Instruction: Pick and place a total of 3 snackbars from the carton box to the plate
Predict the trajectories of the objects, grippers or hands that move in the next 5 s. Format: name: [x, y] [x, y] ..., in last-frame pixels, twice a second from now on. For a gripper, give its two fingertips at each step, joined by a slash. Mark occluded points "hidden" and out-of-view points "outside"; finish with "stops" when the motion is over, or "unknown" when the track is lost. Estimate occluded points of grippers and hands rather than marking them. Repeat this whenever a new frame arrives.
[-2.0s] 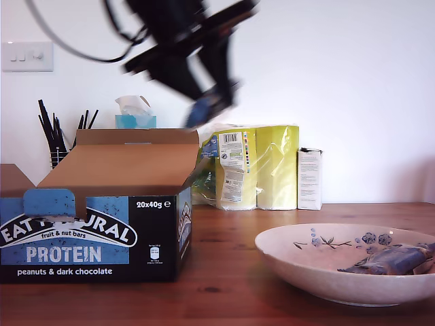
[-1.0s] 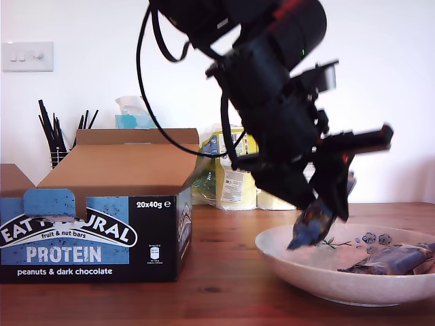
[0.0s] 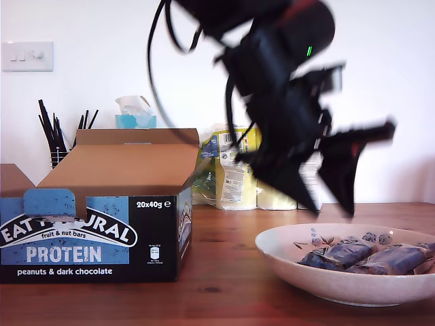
blue wrapped snack bar: hidden hidden hidden hidden hidden hidden hidden hidden hidden [147, 196] [144, 166]
left gripper: [317, 215]/[351, 215] [296, 114]/[305, 112] [216, 124]/[220, 123] [158, 149]/[162, 148] [147, 183]/[157, 179] [139, 202]/[163, 195] [144, 206]/[167, 198] [137, 212]/[168, 200] [141, 212]/[171, 201] [136, 195]/[160, 194] [129, 158]/[152, 160]

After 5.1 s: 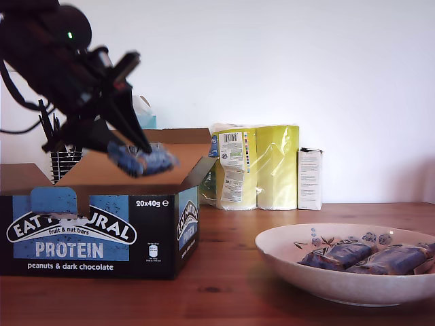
blue wrapped snack bar: [143, 159] [180, 111] [245, 73] [326, 96] [360, 82] [313, 65] [282, 0] [263, 1] [265, 0] [274, 1] [274, 3]
left gripper: [127, 149]/[150, 151] [163, 104]/[188, 101] [230, 70]/[253, 63] [307, 97]/[326, 86] [340, 84]/[362, 71] [296, 67]/[322, 52] [264, 5]/[279, 0] [247, 5]/[262, 0] [250, 1]/[263, 0] [257, 4]/[269, 0] [255, 8]/[268, 0]
right gripper: outside outside outside outside outside outside outside [332, 2]/[335, 0] [314, 3]/[316, 0] [303, 0]/[304, 0] [300, 0]/[301, 0]

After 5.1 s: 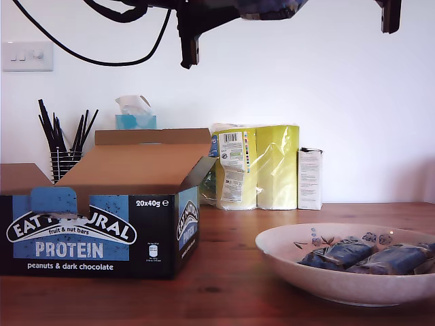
blue wrapped snack bar: [274, 3] [276, 7] [298, 36] [348, 104] [391, 169] [405, 208] [393, 228] [369, 242] [353, 249] stops
left gripper: [254, 9]/[268, 0] [258, 10]/[266, 0] [262, 22]/[261, 0] [240, 60]/[236, 34] [199, 102]/[204, 94] [191, 115]/[198, 107] [191, 115]/[198, 107] [192, 115]/[198, 107] [159, 96]/[165, 89] [103, 64]/[108, 58] [61, 46]/[65, 38]
right gripper: [299, 0]/[300, 0] [299, 0]/[300, 0] [304, 7]/[303, 5] [328, 46]/[325, 40] [373, 102]/[368, 97] [391, 144]/[385, 139] [363, 170]/[354, 165] [344, 162]/[331, 156] [372, 109]/[361, 102] [414, 32]/[408, 24] outside

